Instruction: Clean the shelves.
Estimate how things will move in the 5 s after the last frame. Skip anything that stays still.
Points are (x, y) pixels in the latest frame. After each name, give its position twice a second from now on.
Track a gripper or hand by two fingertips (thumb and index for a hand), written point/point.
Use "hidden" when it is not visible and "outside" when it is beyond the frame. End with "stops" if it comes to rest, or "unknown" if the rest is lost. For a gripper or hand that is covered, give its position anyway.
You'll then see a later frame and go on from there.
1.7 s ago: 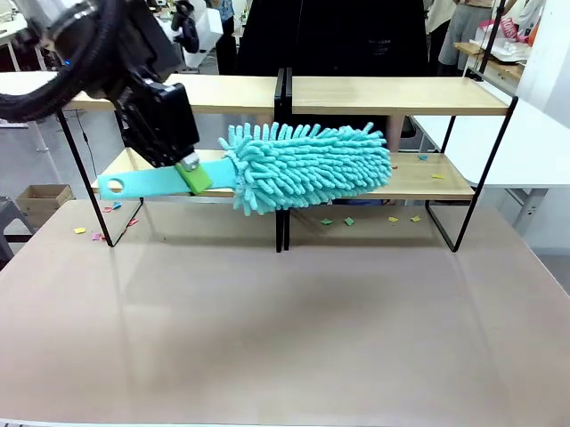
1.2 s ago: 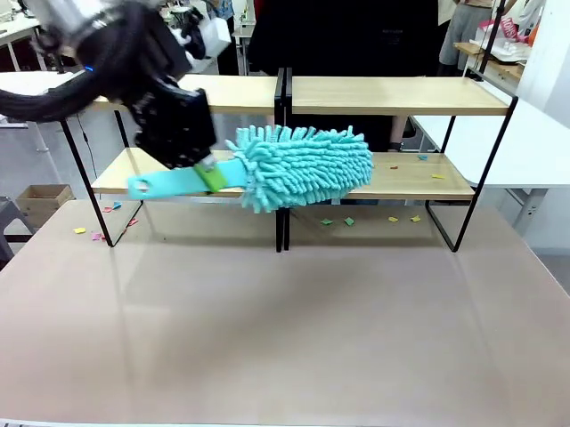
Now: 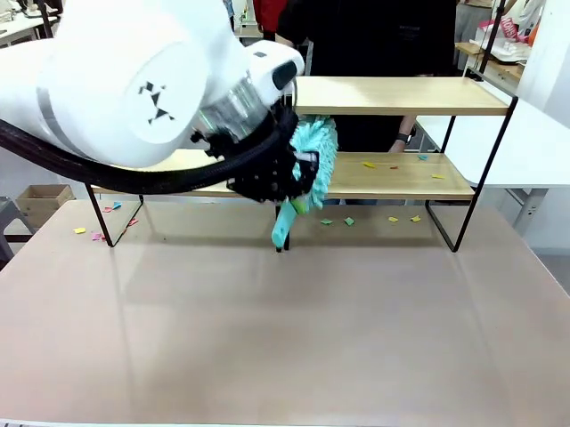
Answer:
turquoise microfiber duster: (307, 169) (307, 173) (307, 178) (316, 198) (335, 209) (359, 206) (389, 203) (419, 201) (448, 181) (458, 155) (412, 156)
turquoise microfiber duster: hidden hidden hidden hidden hidden hidden hidden hidden (404, 194) (378, 191) (375, 192)
yellow paper scrap: (393, 219) (393, 219) (393, 219) (393, 219) (393, 219) (393, 219) hidden hidden hidden (442, 249) (442, 249)
yellow paper scrap: (415, 219) (415, 219) (415, 219) (415, 219) (415, 219) (415, 219) hidden hidden hidden (468, 234) (468, 234)
red paper scrap: (394, 167) (394, 167) (394, 167) (394, 167) (394, 167) (394, 167) hidden hidden hidden (465, 214) (465, 214)
green paper scrap: (326, 222) (326, 222) (326, 222) (326, 222) hidden hidden hidden hidden hidden (433, 218) (433, 218)
green paper scrap: (349, 221) (349, 221) (349, 221) (349, 221) hidden (366, 224) hidden hidden hidden (442, 218) (442, 218)
hand on the left: outside outside outside outside outside outside outside outside (386, 144)/(374, 150) (371, 144)/(361, 154) (368, 145)/(359, 156)
robot's left gripper: (298, 210)/(291, 211) (300, 211)/(293, 212) (304, 221)/(297, 222) (318, 226)/(310, 226) (331, 231)/(325, 230) (356, 214)/(349, 214) (390, 219)/(383, 218) (431, 217)/(423, 217) (456, 197)/(448, 197) (455, 179)/(447, 180) (412, 183)/(404, 184)

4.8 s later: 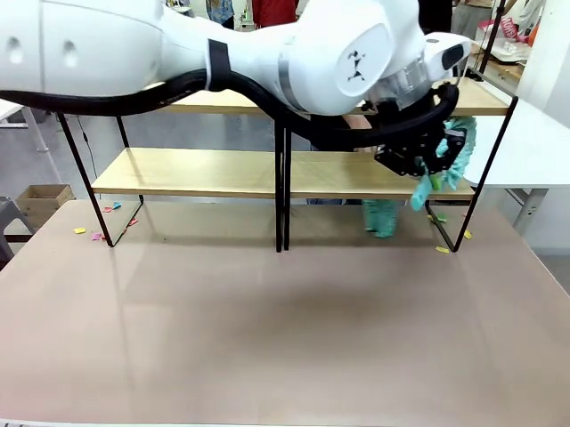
turquoise microfiber duster: (447, 158) (360, 153) (273, 147) (190, 135) (160, 122) (162, 127) (228, 190) (336, 193) (359, 192) (375, 182) (394, 170)
turquoise microfiber duster: (379, 196) (368, 187) (357, 179) (335, 177) hidden hidden hidden hidden hidden hidden (298, 192)
hand on the left: (374, 146)/(364, 157) (359, 145)/(350, 155) (344, 143)/(336, 153) (322, 150)/(316, 160) (290, 167)/(284, 178) (274, 169)/(268, 180) (268, 171)/(262, 183) outside outside outside outside
hand on the right: outside outside outside (397, 156)/(402, 168) (388, 164)/(393, 176) (381, 177)/(386, 192) (381, 185)/(386, 202) outside (377, 161)/(382, 173) outside outside
robot's left gripper: (436, 185)/(428, 186) (343, 196)/(336, 196) (227, 202)/(221, 202) (141, 182)/(137, 183) (111, 171)/(106, 174) (113, 173)/(108, 175) (174, 243)/(169, 243) (308, 231)/(301, 230) (331, 231)/(324, 230) (366, 205)/(359, 204) (388, 199)/(381, 198)

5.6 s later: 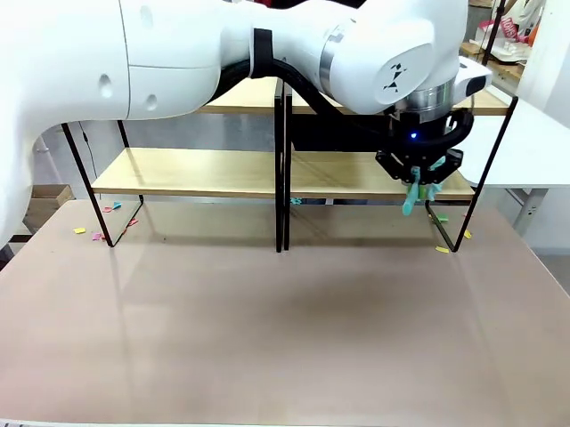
turquoise microfiber duster: (420, 165) (457, 151) (425, 149) (417, 156) (410, 162) (445, 157) (444, 150) (383, 185) (244, 152) (105, 118) (39, 96)
blue paper scrap: hidden hidden (443, 157) (443, 157) (443, 157) hidden (433, 208) stops
robot's left gripper: (418, 194)/(411, 193) (432, 178)/(425, 178) (404, 176)/(398, 175) (391, 184)/(385, 183) (398, 194)/(391, 193) (424, 188)/(418, 187) (419, 180)/(413, 180) (341, 202)/(335, 201) (160, 217)/(157, 217) (8, 160)/(9, 165) outside

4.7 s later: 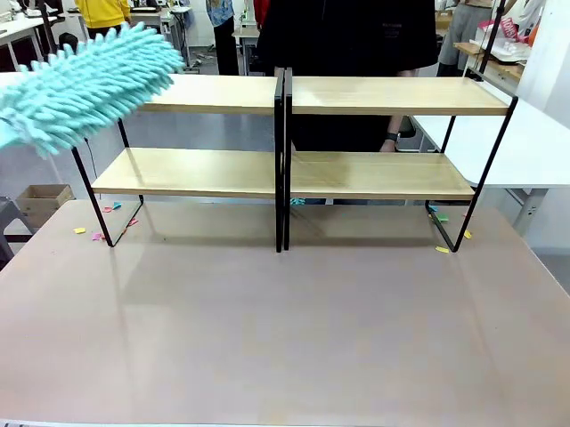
turquoise microfiber duster: (49, 105) (33, 89) (16, 74) (0, 58) (0, 58) (29, 113) (86, 220) (147, 338) (166, 301) (166, 301) (159, 304)
robot's left gripper: outside outside outside outside outside outside outside (42, 375)/(44, 378) (84, 329)/(84, 332) (85, 317)/(84, 329) (53, 267)/(43, 277)
robot's right gripper: outside outside outside outside outside (516, 53)/(508, 67) (427, 188)/(432, 184) (498, 258)/(488, 247) (469, 251)/(464, 242) stops

